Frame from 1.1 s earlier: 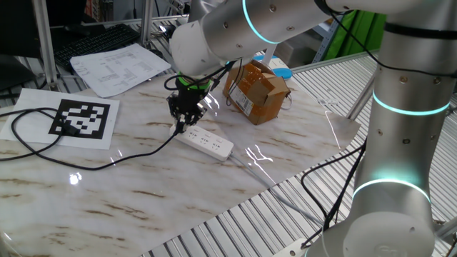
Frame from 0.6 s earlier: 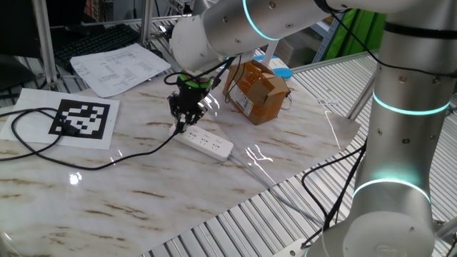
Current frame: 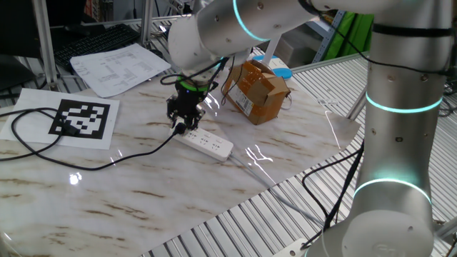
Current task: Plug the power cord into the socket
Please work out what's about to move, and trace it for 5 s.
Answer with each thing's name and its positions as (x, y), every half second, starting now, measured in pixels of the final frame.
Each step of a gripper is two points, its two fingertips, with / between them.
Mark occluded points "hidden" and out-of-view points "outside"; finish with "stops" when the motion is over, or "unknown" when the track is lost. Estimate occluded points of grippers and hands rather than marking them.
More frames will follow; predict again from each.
gripper: (174, 128)/(184, 133) (172, 127)/(187, 135) (180, 121)/(193, 127) (182, 116)/(192, 121) (185, 117)/(186, 118) (180, 120)/(180, 120) (181, 123)/(181, 123) (183, 125)/(183, 125) (184, 125)/(184, 125) (187, 125)/(187, 125) (191, 121)/(197, 122)

